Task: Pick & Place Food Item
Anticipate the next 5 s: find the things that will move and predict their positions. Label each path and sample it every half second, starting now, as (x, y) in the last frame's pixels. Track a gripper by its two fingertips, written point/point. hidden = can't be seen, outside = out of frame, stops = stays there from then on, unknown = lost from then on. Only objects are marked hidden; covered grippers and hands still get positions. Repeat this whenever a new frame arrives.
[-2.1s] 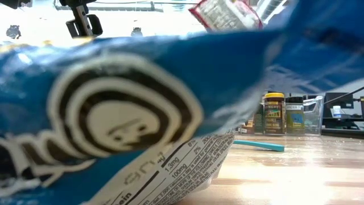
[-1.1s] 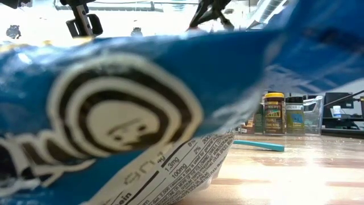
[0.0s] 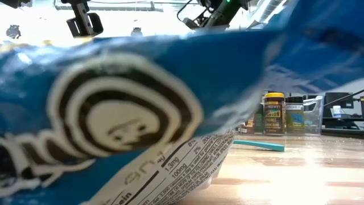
robot's right gripper: (192, 59)/(192, 59) (191, 64)/(191, 64) (186, 65)/(186, 65) (180, 69)/(180, 69) (176, 69)/(179, 71) (166, 60)/(171, 65) (179, 71)/(180, 71) (178, 81)/(178, 81) (170, 81)/(170, 81) (177, 73)/(177, 73) (200, 42)/(200, 42)

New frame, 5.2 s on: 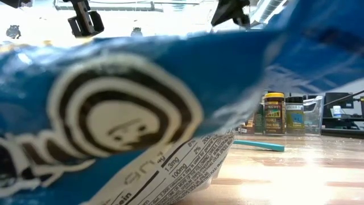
robot's left gripper: outside outside outside outside outside outside outside outside outside outside (41, 50)/(41, 50)
robot's right gripper: (210, 25)/(210, 25) outside outside outside outside outside outside outside (273, 23)/(273, 23) (273, 34)/(273, 34) (274, 35)/(274, 35)

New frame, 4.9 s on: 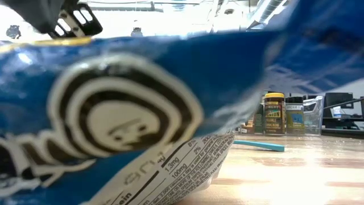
blue and yellow ramen packet: (142, 108) (142, 108) (142, 108) (142, 108) (141, 108) (139, 110) (155, 127) (144, 120) (148, 71) (191, 1) (183, 6)
robot's left gripper: (47, 28)/(47, 28) (64, 82)/(56, 79) (76, 107)/(25, 100) (77, 111)/(10, 103) (77, 133)/(9, 134) (70, 136)/(25, 138) (64, 122)/(55, 122) (66, 99)/(66, 99) outside outside outside

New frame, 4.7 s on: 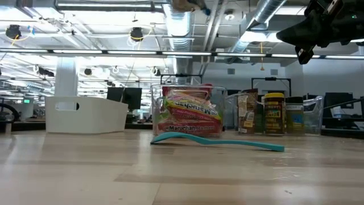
blue and yellow ramen packet: (189, 1) (180, 9) (197, 39) (198, 77) (198, 85) (197, 91) (193, 88) (190, 87) stops
robot's left gripper: outside outside (184, 14)/(184, 14) (191, 48)/(191, 48) (186, 66)/(186, 66) (181, 74)/(181, 74) (172, 83)/(172, 83) (168, 87)/(169, 86) (167, 78)/(169, 75) (165, 52)/(167, 47) outside

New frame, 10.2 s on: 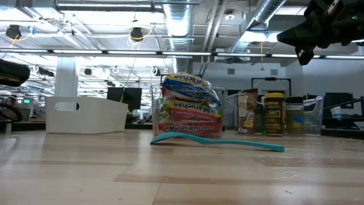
robot's left gripper: outside outside outside outside outside outside outside outside outside outside (136, 0)/outside

